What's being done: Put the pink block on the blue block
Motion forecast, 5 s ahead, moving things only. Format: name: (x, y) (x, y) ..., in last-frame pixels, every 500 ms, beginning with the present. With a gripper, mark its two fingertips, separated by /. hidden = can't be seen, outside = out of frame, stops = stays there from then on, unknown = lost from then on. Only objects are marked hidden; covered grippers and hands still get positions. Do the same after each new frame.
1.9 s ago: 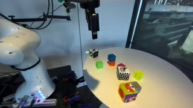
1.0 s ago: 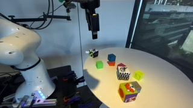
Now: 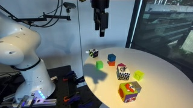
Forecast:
gripper: (101, 37)/(97, 31) (107, 36)/(102, 31) (113, 40)/(108, 35) (118, 45)/(113, 40) (119, 48)/(114, 43) (119, 48)/(114, 43) (119, 50)/(115, 45) (122, 56)/(118, 50) (124, 59)/(119, 54) (124, 60)/(120, 55) (124, 61)/(119, 56)

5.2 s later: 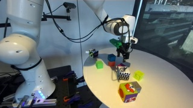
gripper: (124, 62)/(119, 57) (123, 64)/(118, 59) (123, 65)/(118, 60) (122, 66)/(117, 61) (123, 67)/(118, 62) (125, 69)/(119, 63) (126, 69)/(120, 64) (125, 68)/(119, 63) (124, 70)/(118, 65) (123, 70)/(119, 67) (124, 69)/(121, 65)

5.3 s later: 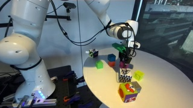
pink block: (124, 64) (123, 61) (123, 57) (122, 53) (118, 51) (115, 52) (114, 52) stops
gripper: (124, 67)/(121, 64) (124, 63)/(121, 60) (124, 58)/(121, 56) (122, 54)/(119, 52) (118, 52)/(115, 50) (115, 52)/(112, 50) (114, 53)/(110, 51) stops

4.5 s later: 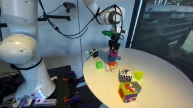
gripper: (114, 54)/(111, 52) (113, 54)/(110, 52) (113, 54)/(110, 52) (114, 54)/(109, 51) (114, 54)/(109, 51) (115, 53)/(110, 49) (115, 52)/(110, 47) (112, 50)/(107, 45) (111, 45)/(106, 41) (110, 42)/(105, 38) (109, 43)/(105, 39)

